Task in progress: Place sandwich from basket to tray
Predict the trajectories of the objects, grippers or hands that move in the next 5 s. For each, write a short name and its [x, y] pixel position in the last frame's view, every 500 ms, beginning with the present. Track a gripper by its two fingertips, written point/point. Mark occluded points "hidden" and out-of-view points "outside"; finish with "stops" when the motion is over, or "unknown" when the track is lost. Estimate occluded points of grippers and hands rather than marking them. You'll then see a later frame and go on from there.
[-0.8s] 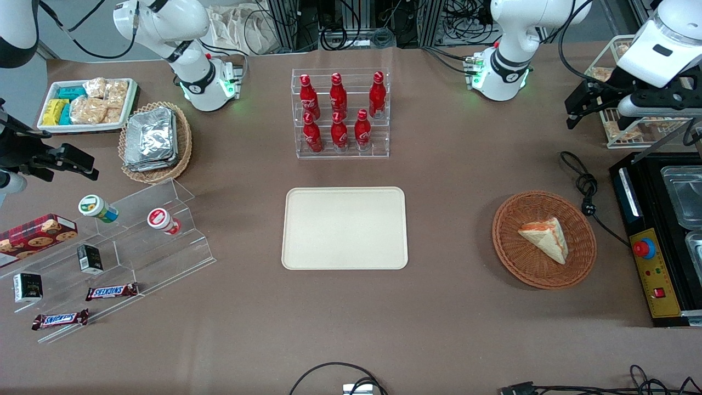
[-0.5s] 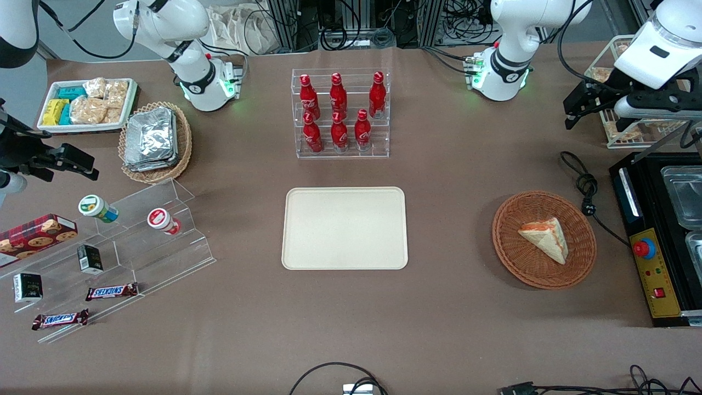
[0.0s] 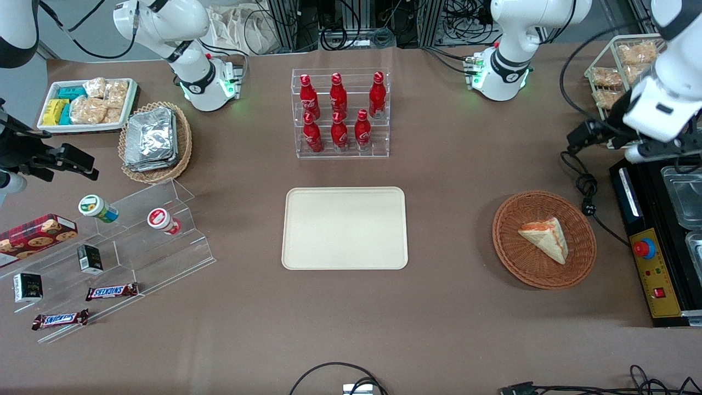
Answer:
triangular sandwich: [546, 238] [546, 238] [546, 238] [546, 238] [546, 238] [546, 238] [538, 234] [498, 221] [426, 223] [396, 232] [390, 234]
gripper: [571, 152]/[612, 145] [578, 207]/[601, 182] [566, 233]/[581, 205] [555, 239]/[568, 213] [548, 245]/[559, 219] [545, 242]/[552, 224] [542, 236]/[545, 231] [503, 210]/[508, 207] [421, 201]/[427, 200] [389, 220]/[394, 220] [381, 228]/[398, 227]

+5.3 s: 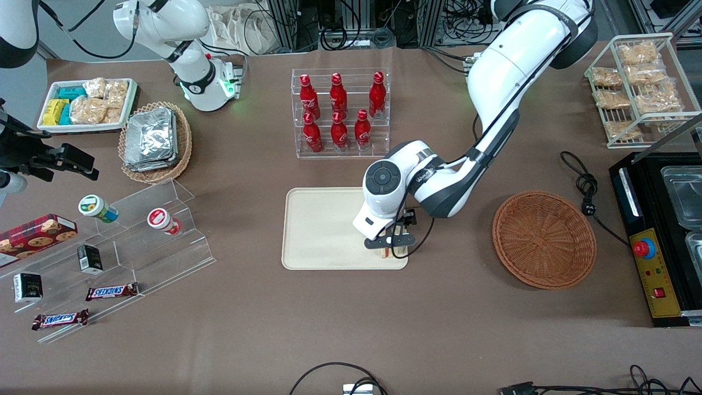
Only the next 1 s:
gripper: [374, 229]/[403, 226] [393, 233]/[427, 227] [481, 219]/[523, 214]

